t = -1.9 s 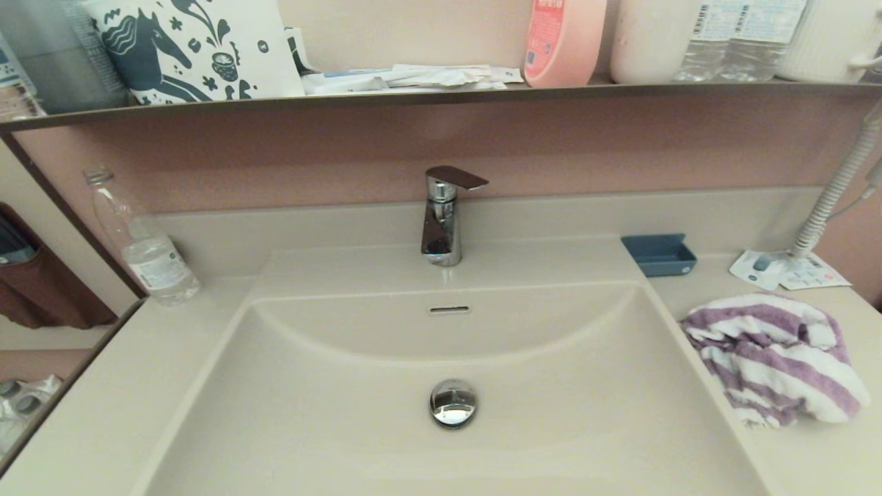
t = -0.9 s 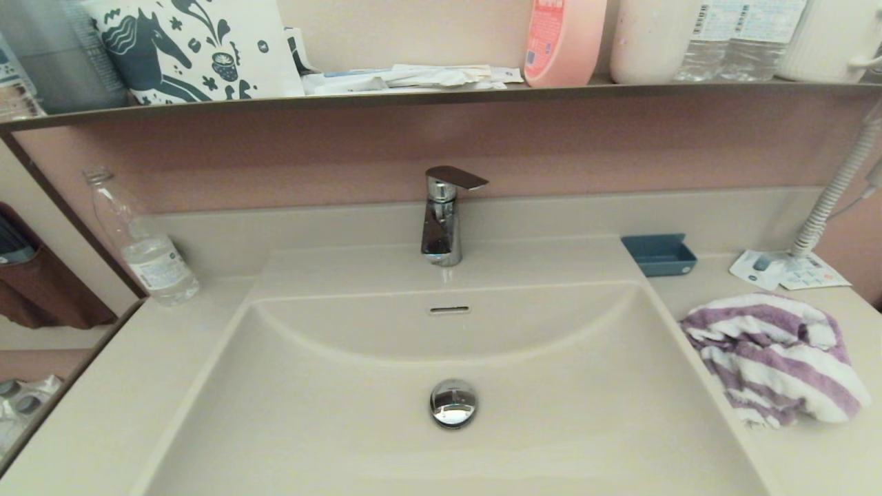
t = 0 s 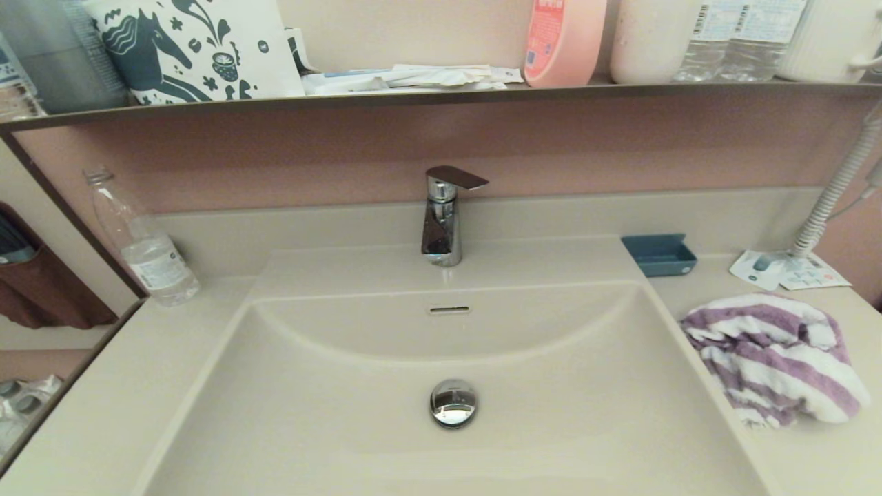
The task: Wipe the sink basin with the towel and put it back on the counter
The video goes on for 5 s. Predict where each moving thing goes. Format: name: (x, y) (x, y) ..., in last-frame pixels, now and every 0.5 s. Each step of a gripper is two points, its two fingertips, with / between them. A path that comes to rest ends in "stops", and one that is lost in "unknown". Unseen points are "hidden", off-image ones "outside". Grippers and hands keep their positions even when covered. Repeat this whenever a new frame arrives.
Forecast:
robot's left gripper: outside (81, 382)/(83, 382) (229, 298)/(231, 299) (343, 236)/(345, 236) (411, 206)/(413, 206) (439, 207)/(440, 207) (469, 207)/(470, 207) (472, 186)/(473, 186) (464, 170)/(466, 170) (460, 177)/(461, 176) (435, 176)/(436, 175)

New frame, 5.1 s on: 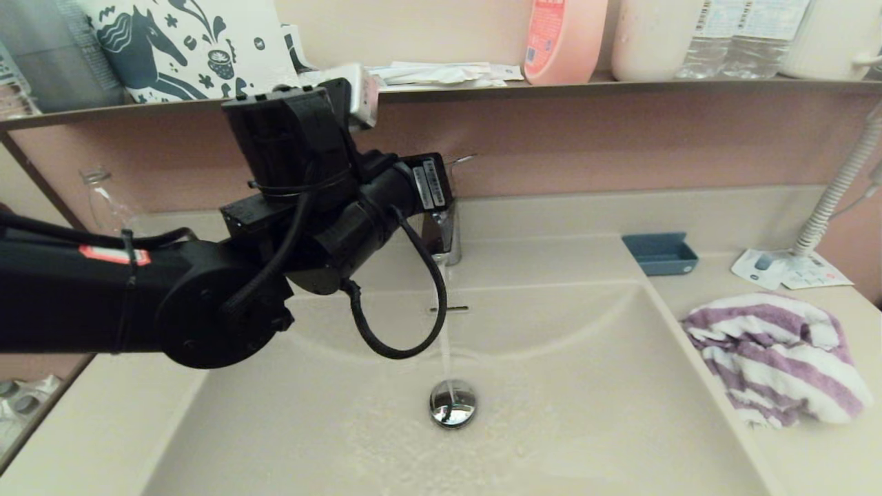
robot's left gripper: (429, 163)/(430, 163) (431, 135)/(432, 135) (457, 157)/(459, 157) (470, 179)/(471, 179) (468, 184)/(469, 184) (422, 216)/(424, 216) (319, 241)/(320, 241) (52, 214)/(55, 214) outside outside outside

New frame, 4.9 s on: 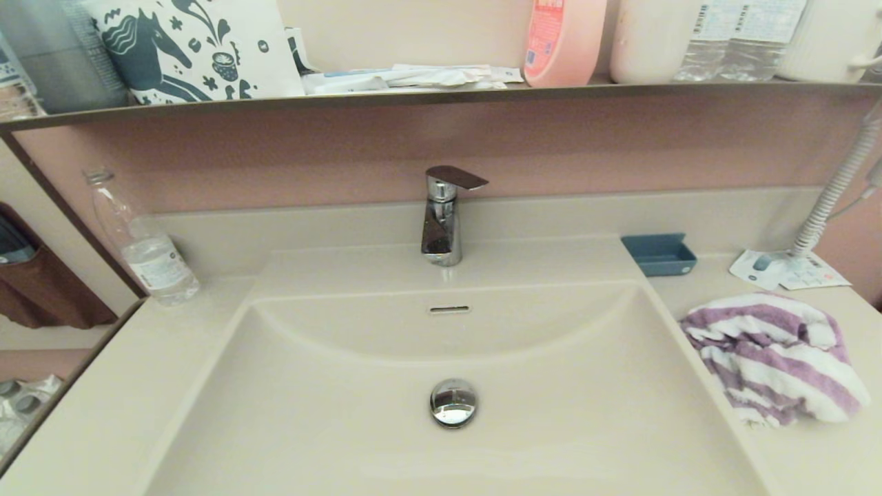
robot's right gripper: outside outside outside outside outside outside outside outside (842, 364)/outside (820, 370)/outside (808, 346)/outside

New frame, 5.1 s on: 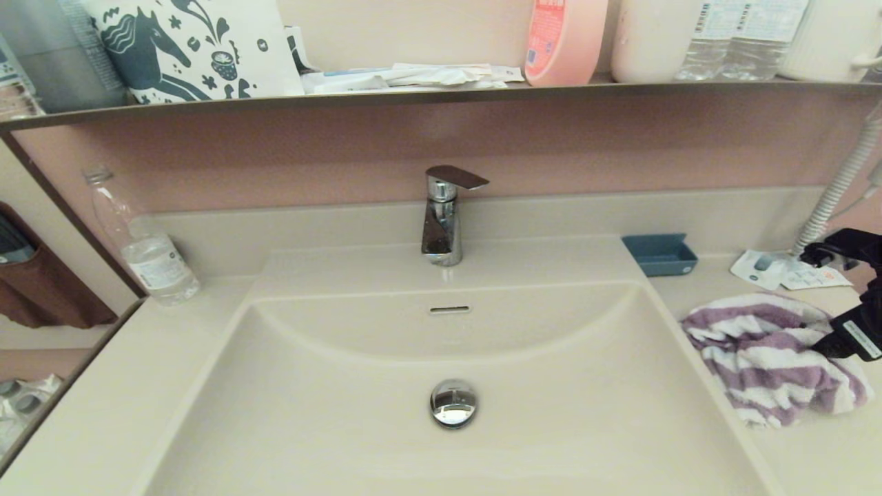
purple and white striped towel: (774, 358) (765, 356) (762, 357) (761, 358) (762, 359) (781, 362) (796, 362) (782, 287) (734, 315) (679, 371) (623, 412)
robot's right gripper: (806, 343)/(881, 309) (762, 339)/(823, 311) (753, 350)/(799, 326) (756, 360)/(802, 333) (773, 349)/(787, 341) (827, 348)/(829, 347) (850, 334)/(851, 334) (868, 207)/(868, 207) outside (726, 305)/(727, 306) (608, 396)/(610, 396)

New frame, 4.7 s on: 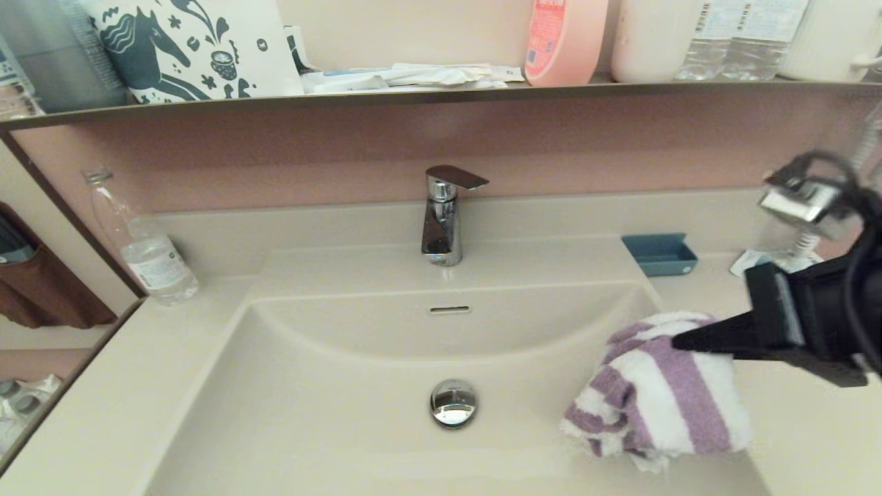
purple and white striped towel: (660, 390) (605, 424) (555, 455) (508, 483) (435, 486) (384, 465) (378, 438) (394, 422) (410, 407) (431, 398) (456, 394)
robot's right gripper: (671, 334)/(673, 335) (597, 415)/(599, 416) (550, 457)/(552, 457) (490, 486)/(491, 486) (416, 485)/(418, 485) (353, 459)/(355, 459) (354, 420)/(355, 420) (362, 392)/(363, 392) (394, 380)/(395, 380) (442, 375)/(443, 374) (495, 374)/(496, 374)

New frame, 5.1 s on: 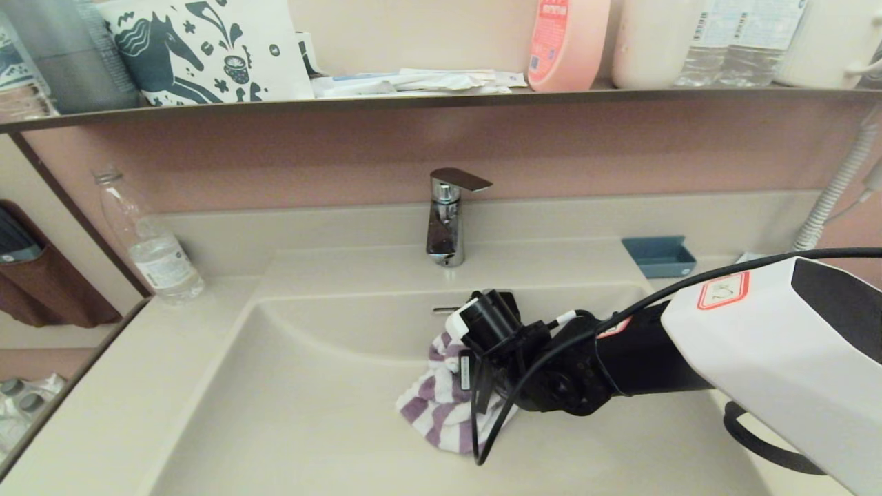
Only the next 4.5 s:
purple and white striped towel: (463, 393) (498, 396) (533, 400) (557, 430) (573, 470) (530, 469) (487, 469) (446, 467) (438, 473) (418, 481)
robot's right gripper: (505, 377)/(507, 377) (547, 383)/(548, 383) (579, 388)/(580, 388) (590, 425)/(592, 425) (597, 481)/(599, 481) (517, 480)/(519, 479) (462, 454)/(463, 453) (416, 406)/(417, 406) (406, 410)/(407, 409) (402, 427)/(403, 427)

